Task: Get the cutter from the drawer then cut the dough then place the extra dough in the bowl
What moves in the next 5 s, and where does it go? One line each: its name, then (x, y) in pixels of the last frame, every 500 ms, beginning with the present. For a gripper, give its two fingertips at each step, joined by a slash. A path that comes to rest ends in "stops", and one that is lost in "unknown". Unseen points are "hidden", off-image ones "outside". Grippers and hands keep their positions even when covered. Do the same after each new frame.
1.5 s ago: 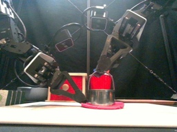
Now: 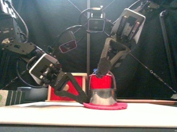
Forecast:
round metal cutter with handle: (103, 90) (120, 87) (138, 83) (146, 88) (148, 92) stops
pink dough: (105, 106) (103, 106) (100, 105) (91, 104) (89, 104) (89, 102) (89, 104) (89, 104) (89, 104) (90, 104) (90, 101)
left gripper: (87, 103)/(86, 102) (86, 103)/(84, 102) (84, 103)/(82, 102) (78, 100)/(77, 100) (77, 100)/(76, 99) (82, 90)/(81, 89) (84, 86)/(83, 85) (88, 100)/(85, 101) (91, 102)/(87, 102) (93, 104)/(89, 103) (93, 99)/(91, 98)
right gripper: (100, 76)/(98, 76) (117, 73)/(115, 74) (134, 70)/(131, 71) (142, 75)/(139, 76) (142, 70)/(137, 78) (132, 61)/(127, 74) (127, 61)/(123, 73) (126, 61)/(123, 73) (126, 62)/(123, 75) (126, 64)/(123, 76) (127, 65)/(124, 77)

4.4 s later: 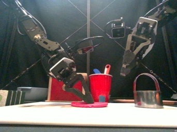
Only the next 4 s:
pink dough: (90, 104) (90, 104) (93, 90) (75, 71) (58, 58) (46, 72) (35, 87) hidden hidden
left gripper: (93, 104)/(88, 103) (93, 104)/(91, 103) (94, 80)/(92, 79) (75, 63)/(73, 62) (58, 52)/(56, 51) (49, 66)/(47, 66) (40, 79)/(37, 80) (46, 71)/(44, 73) (50, 66)/(48, 69)
right gripper: (126, 64)/(123, 76) (127, 64)/(123, 76) (129, 68)/(125, 78) (127, 67)/(123, 76) (125, 65)/(122, 75) (124, 65)/(120, 74) (123, 65)/(119, 74) (111, 57)/(108, 66) (104, 53)/(102, 61)

